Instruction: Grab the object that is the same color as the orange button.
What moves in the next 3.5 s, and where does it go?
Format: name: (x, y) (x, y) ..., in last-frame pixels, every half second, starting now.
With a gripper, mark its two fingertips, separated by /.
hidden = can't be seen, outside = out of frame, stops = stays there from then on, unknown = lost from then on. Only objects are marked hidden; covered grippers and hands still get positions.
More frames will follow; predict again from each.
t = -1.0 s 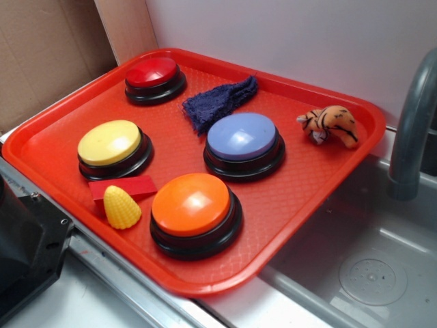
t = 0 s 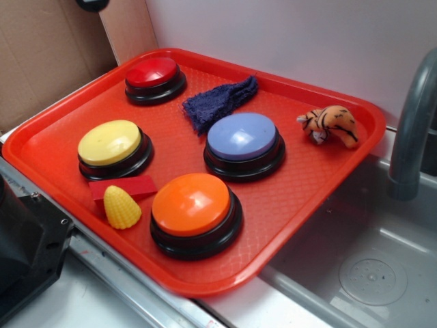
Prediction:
orange plush tiger: (330, 125) (330, 125) (330, 125) (328, 125) (322, 122) (301, 115) (256, 67) (212, 18)
robot's right gripper: outside/(109, 5) outside/(224, 21) (334, 46)/(312, 84) (361, 102)/(337, 135) (334, 106)/(313, 141) (318, 125)/(304, 152) (308, 98)/(301, 121) (232, 14)/(240, 34)

